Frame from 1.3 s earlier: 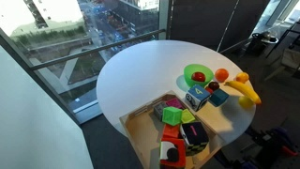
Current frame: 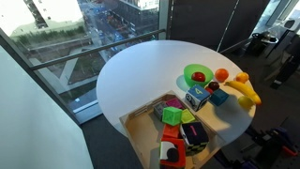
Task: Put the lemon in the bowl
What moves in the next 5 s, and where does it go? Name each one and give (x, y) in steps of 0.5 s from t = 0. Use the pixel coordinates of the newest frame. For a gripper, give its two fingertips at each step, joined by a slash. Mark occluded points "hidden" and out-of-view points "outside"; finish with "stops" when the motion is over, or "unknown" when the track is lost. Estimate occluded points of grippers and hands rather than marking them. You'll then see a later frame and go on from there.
yellow lemon: (246, 102) (246, 102) (246, 102) (246, 102) (246, 102) (246, 102) (245, 102) (246, 99) (248, 90) (244, 77) (233, 66)
gripper: (280, 79)/(273, 88) (271, 84)/(265, 95) (268, 86)/(263, 98) (265, 86)/(259, 98) (259, 90)/(254, 101) (255, 94)/(251, 105) (249, 98)/(246, 108) (247, 100)/(245, 107) (252, 91)/(248, 98) (248, 76)/(242, 81) (237, 65)/(230, 68)

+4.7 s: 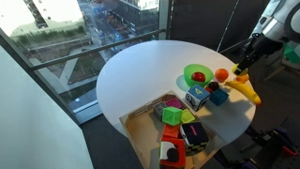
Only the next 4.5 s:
yellow lemon: (240, 70) (227, 63) (217, 63) (209, 66) (202, 74) stops
gripper: (243, 70)/(237, 74) (231, 62)/(223, 65) (219, 61)/(211, 63) (213, 65)/(204, 67) (216, 66)/(202, 70) (227, 71)/(212, 75) (242, 70)/(227, 75) (257, 67)/(241, 73) (272, 63)/(256, 69) (283, 57)/(268, 63)

